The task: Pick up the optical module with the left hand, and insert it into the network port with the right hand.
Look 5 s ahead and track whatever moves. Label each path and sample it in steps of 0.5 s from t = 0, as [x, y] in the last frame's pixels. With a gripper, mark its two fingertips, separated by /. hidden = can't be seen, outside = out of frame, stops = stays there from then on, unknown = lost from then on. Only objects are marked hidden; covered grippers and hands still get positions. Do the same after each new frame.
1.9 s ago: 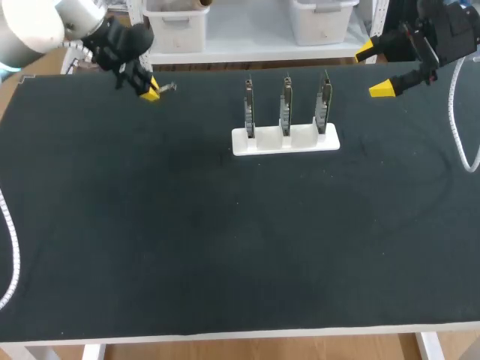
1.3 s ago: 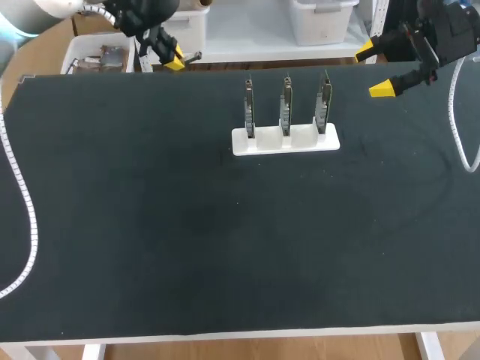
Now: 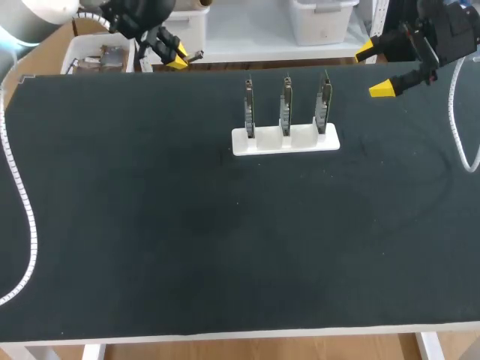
small silver optical module: [193, 58] [193, 58] [193, 58] [187, 39] [180, 20] [188, 22] [207, 28] [208, 18] [208, 18] [209, 18] [216, 16]
robot's left gripper: [186, 60]/[184, 65] [186, 60]/[184, 65] [186, 60]/[184, 65] [174, 58]/[173, 63] [148, 6]/[146, 11] [180, 25]/[178, 29] [201, 29]/[199, 34] [202, 21]/[200, 26] [200, 19]/[198, 24] [200, 19]/[198, 24] [205, 16]/[203, 21]

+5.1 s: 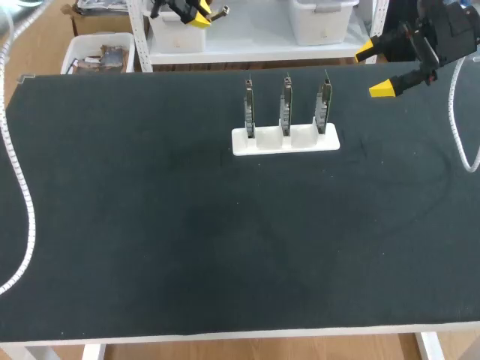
small silver optical module: [217, 16] [239, 24] [259, 31] [276, 36] [293, 41] [299, 39] [302, 39] [312, 42] [323, 47] [335, 54] [341, 52]
robot's left gripper: [209, 19]/[208, 24] [231, 29]/[230, 34] [252, 35]/[252, 40] [271, 40]/[270, 45] [287, 47]/[287, 52] [292, 43]/[292, 48] [293, 42]/[292, 47] [307, 52]/[307, 58] [318, 52]/[318, 58] [331, 61]/[331, 67] [338, 58]/[338, 63]

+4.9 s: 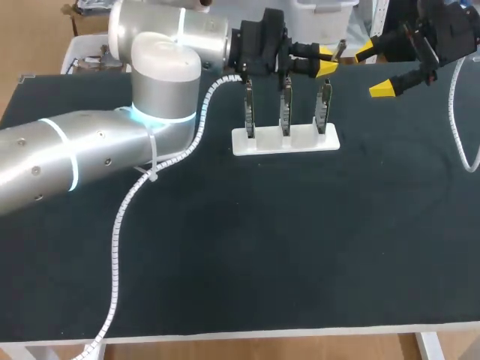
small silver optical module: [338, 52] [348, 52] [346, 58] [347, 60] [350, 59] stops
robot's left gripper: [335, 59]/[335, 65] [345, 59]/[345, 64] [341, 67]/[341, 72] [342, 70]/[343, 75] [346, 67]/[346, 73] stops
robot's right gripper: [369, 91]/[356, 58] [369, 91]/[356, 58] [369, 91]/[356, 58] [369, 91]/[356, 58] [369, 91]/[356, 58] [369, 91]/[356, 58] [369, 91]/[356, 58] [369, 91]/[356, 58] [369, 87]/[356, 54] [364, 73]/[349, 36] [353, 74]/[339, 37]

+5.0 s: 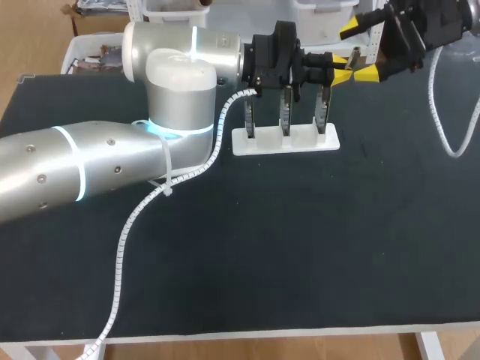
robot's left gripper: [349, 67]/[349, 73] [349, 67]/[349, 73] [349, 67]/[349, 73] [349, 67]/[349, 73] [349, 67]/[349, 73] [349, 67]/[349, 73] [349, 67]/[349, 73] [349, 67]/[349, 73] [348, 67]/[349, 72] [347, 55]/[351, 85] [346, 53]/[350, 90]
robot's right gripper: [353, 74]/[339, 36] [355, 70]/[340, 32] [355, 70]/[340, 32] [355, 67]/[341, 29] [352, 71]/[339, 34] [353, 74]/[339, 37] [353, 74]/[339, 37] [349, 62]/[343, 47] [347, 58]/[345, 52] stops

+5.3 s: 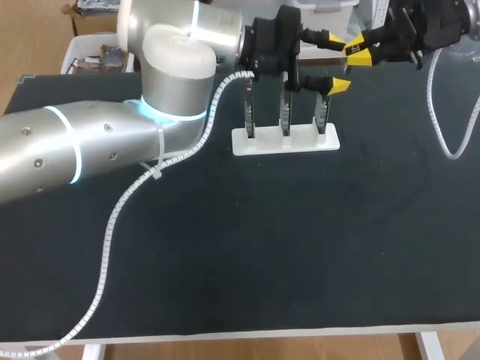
small silver optical module: [352, 60] [352, 60] [352, 60] [352, 60] [352, 60] [352, 60] [349, 61] [343, 62] [337, 64] [332, 68] [328, 69]
robot's left gripper: [343, 48]/[347, 84] [329, 56]/[333, 90] [314, 56]/[318, 90] [308, 52]/[312, 84] stops
robot's right gripper: [347, 58]/[345, 52] [347, 58]/[345, 52] [347, 58]/[345, 52] [347, 58]/[345, 52] [347, 58]/[345, 52] [347, 58]/[345, 52] [346, 61]/[343, 56] [339, 57]/[336, 51] [333, 60]/[330, 55] [328, 67]/[325, 63] [324, 66]/[322, 62]

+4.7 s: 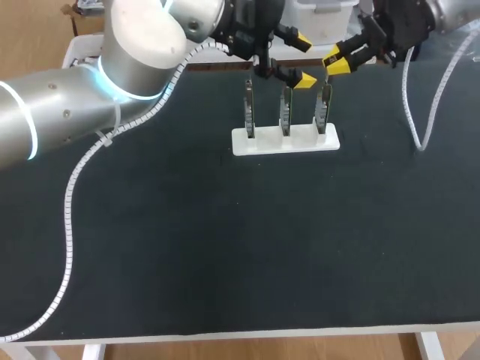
small silver optical module: [330, 70] [327, 67] [328, 67] [330, 69] [328, 71] [330, 74] [329, 78] [328, 79] [327, 80] [325, 85] [325, 85]
robot's right gripper: [326, 69]/[324, 64] [323, 65]/[321, 60] [324, 65]/[321, 61] [326, 67]/[324, 63] [324, 69]/[322, 64] [327, 72]/[324, 67] [325, 77]/[322, 72] [324, 77]/[322, 73] [327, 83]/[319, 69] [331, 90]/[315, 62] [334, 86]/[318, 57]

